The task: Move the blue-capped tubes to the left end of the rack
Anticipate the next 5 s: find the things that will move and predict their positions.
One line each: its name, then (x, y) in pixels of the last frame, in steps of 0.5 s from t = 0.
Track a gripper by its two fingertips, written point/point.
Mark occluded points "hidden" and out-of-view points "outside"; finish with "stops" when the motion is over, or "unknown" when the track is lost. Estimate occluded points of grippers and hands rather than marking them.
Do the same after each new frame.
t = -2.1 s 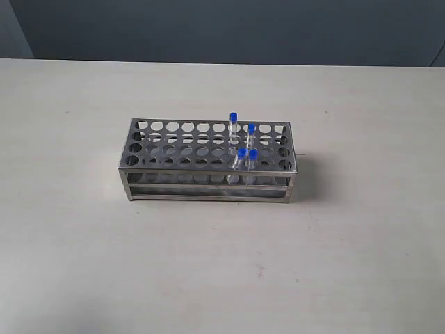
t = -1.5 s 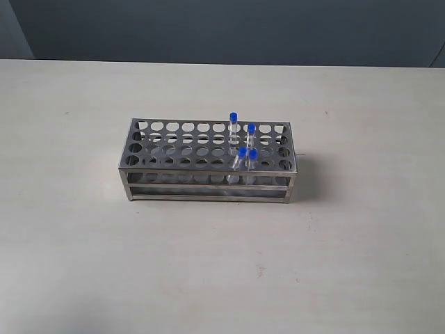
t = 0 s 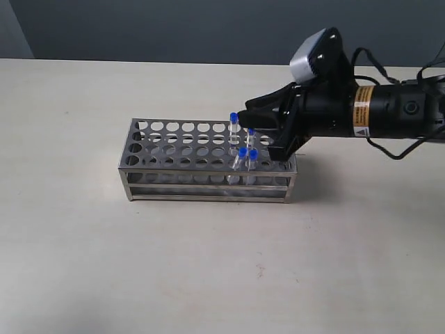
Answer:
blue-capped test tube: (250, 142) (250, 142) (250, 142) (252, 140) (245, 50) (157, 62) (140, 86) (142, 113) (142, 120) (143, 127) (143, 130)
robot's right gripper: (237, 120)/(246, 107) (245, 125)/(262, 106) (246, 141)/(262, 125) (248, 132)/(253, 127) (236, 34)/(243, 27) (130, 46)/(137, 38) (129, 85)/(136, 78) (132, 108)/(138, 102) (127, 116)/(140, 103) (179, 21)/(197, 9) (220, 104)/(234, 93)

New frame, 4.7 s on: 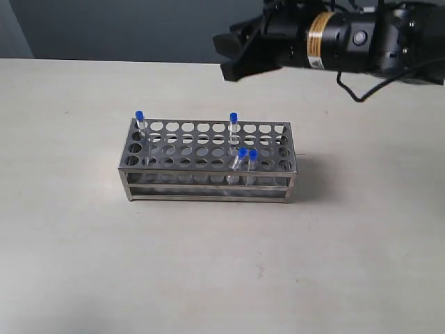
blue-capped test tube: (234, 132) (234, 132) (234, 132) (235, 116) (174, 100) (132, 103) (132, 116) (136, 126) (140, 137) (142, 143) (142, 143)
robot's right gripper: (213, 48)/(230, 37) (221, 115)/(235, 105) (224, 121)/(238, 111) (228, 122)/(234, 118) (150, 45)/(157, 38) (117, 119)/(123, 112) (115, 93)/(122, 86) (124, 113)/(130, 106) (125, 129)/(136, 116) (133, 71)/(147, 58) (227, 101)/(241, 87)

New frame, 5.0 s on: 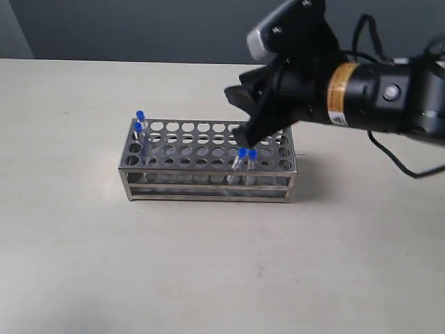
blue-capped test tube: (252, 167) (252, 167) (252, 167) (253, 166) (256, 154) (250, 108) (188, 108) (126, 107) (130, 128) (137, 147) (137, 147)
robot's right gripper: (227, 101)/(241, 87) (262, 145)/(276, 131) (254, 163)/(275, 146) (248, 158)/(268, 142) (253, 153)/(260, 148) (259, 56)/(268, 49) (164, 58)/(172, 51) (113, 94)/(120, 87) (122, 125)/(129, 118) (120, 122)/(133, 109) (160, 41)/(179, 23)

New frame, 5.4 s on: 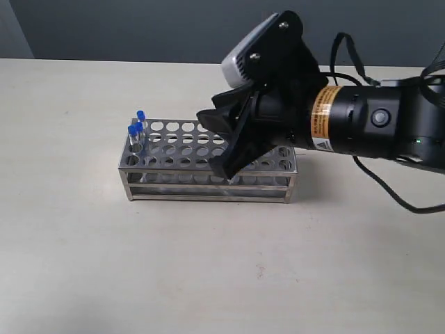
blue-capped test tube: (236, 166) (236, 166) (236, 166) (236, 166) (207, 148) (170, 125) (139, 120) (128, 134) (131, 144) (134, 159) (136, 161)
robot's right gripper: (200, 116)/(216, 100) (255, 120)/(271, 112) (228, 147)/(252, 131) (229, 149)/(237, 144) (230, 125)/(236, 121) (184, 68)/(191, 63) (107, 114)/(113, 107) (105, 117)/(111, 111) (112, 127)/(118, 121) (110, 141)/(125, 126) (206, 15)/(206, 14)

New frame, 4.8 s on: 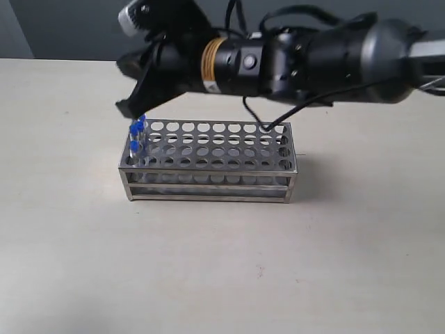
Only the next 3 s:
robot's right gripper: (127, 55)/(129, 53) (364, 56)/(364, 56) (439, 101)/(439, 101) outside outside outside outside

